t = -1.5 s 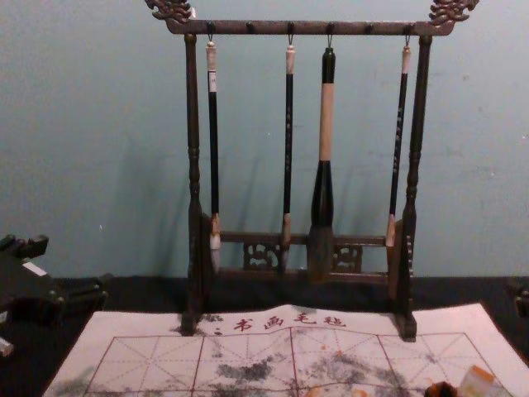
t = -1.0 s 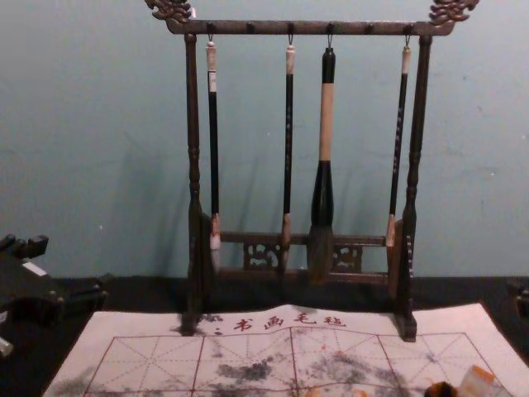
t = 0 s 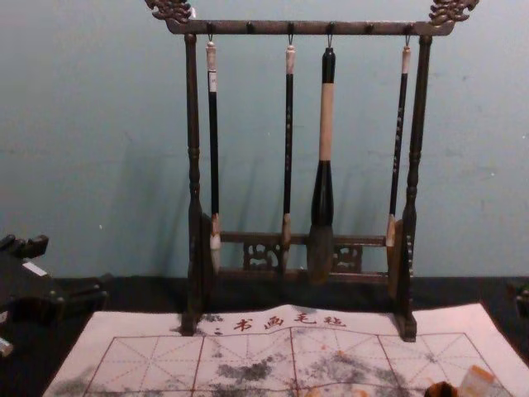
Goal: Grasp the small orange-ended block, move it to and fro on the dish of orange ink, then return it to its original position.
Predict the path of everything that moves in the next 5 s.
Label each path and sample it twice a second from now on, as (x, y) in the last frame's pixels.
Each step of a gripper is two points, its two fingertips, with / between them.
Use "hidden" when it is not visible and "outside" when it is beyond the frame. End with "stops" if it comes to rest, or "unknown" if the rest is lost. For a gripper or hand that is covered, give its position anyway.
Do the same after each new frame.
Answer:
robot's right gripper: (515, 285)/outside (517, 281)/outside (520, 264)/outside (505, 334)/outside (486, 384)/(523, 336) outside/(508, 353) outside/(504, 356) outside/(503, 357) outside/(503, 357) outside/(496, 362) (482, 386)/(491, 373)

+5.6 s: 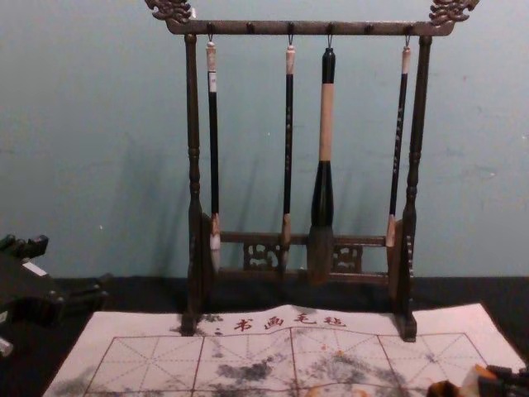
orange-ended block: (474, 386) (473, 386) (472, 381) (471, 367) (451, 344) (412, 337) (365, 368) (347, 386) (335, 391) (324, 393) (320, 388)
robot's right gripper: (487, 383)/(491, 377) (487, 382)/(491, 376) (487, 373)/(491, 368) (494, 347)/(498, 342) (489, 309)/(493, 304) (433, 314)/(437, 308) (382, 349)/(385, 342) (358, 388)/(360, 379) outside/(348, 392) outside/(338, 395) (328, 384)/(331, 376)

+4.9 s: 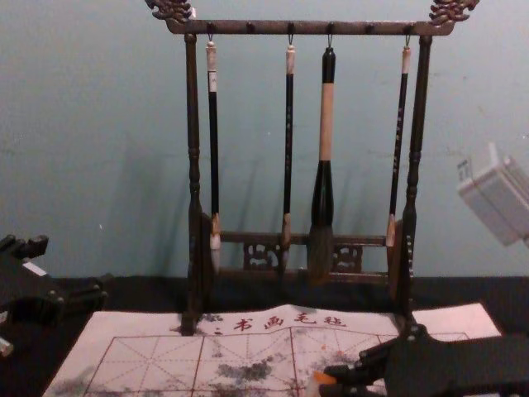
orange-ended block: (318, 389) (326, 383) (348, 385) (343, 391) (329, 394) (335, 390) (341, 387) (337, 386) (330, 386) (324, 386) (337, 390)
robot's right gripper: (328, 388)/(330, 379) (339, 375)/(341, 367) (357, 378)/(359, 370) outside/(355, 388) outside/(335, 394) (328, 386)/(330, 377) (349, 383)/(351, 374) (365, 395)/(366, 385) outside/(348, 395) (332, 389)/(334, 380) (350, 384)/(352, 375)

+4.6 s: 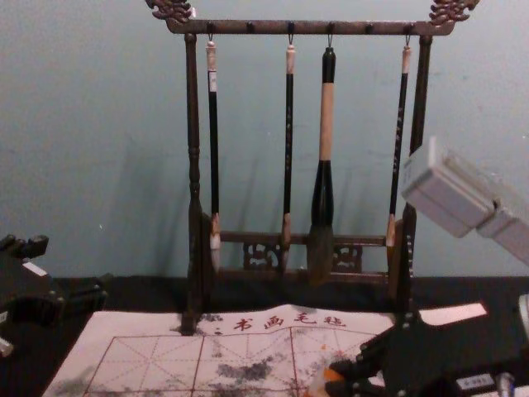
orange-ended block: (322, 386) (340, 390) (358, 395) (347, 393) (332, 389) (343, 384) (365, 378) (407, 370) (450, 363) (483, 359) (479, 373)
robot's right gripper: (334, 387)/(336, 378) (355, 384)/(357, 375) outside/(370, 394) outside/(348, 395) (339, 393)/(340, 383) (356, 384)/(357, 374) (386, 360)/(387, 350) (450, 324)/(452, 315) (502, 331)/(503, 322) (509, 347)/(510, 338) (505, 362)/(506, 353)

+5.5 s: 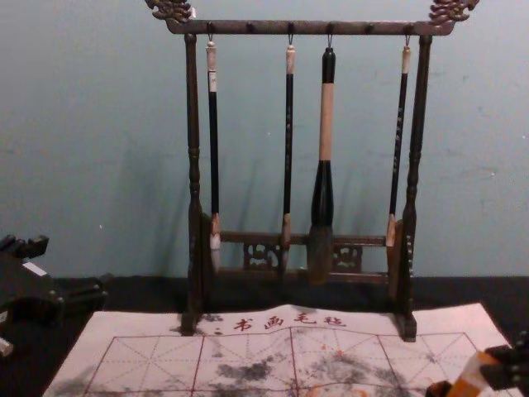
orange-ended block: (472, 379) (461, 384) (457, 388) (454, 388) (453, 388) (455, 388) (464, 390) stops
small dark orange-stained holder: (443, 391) (441, 391) (437, 391) stops
robot's right gripper: (489, 370)/(491, 362) (474, 380)/(476, 372) (470, 391)/(472, 382) (465, 391)/(467, 382) (465, 391)/(467, 383) (465, 392)/(467, 383) outside/(466, 369) outside/(469, 344) (447, 297)/(489, 246) outside outside

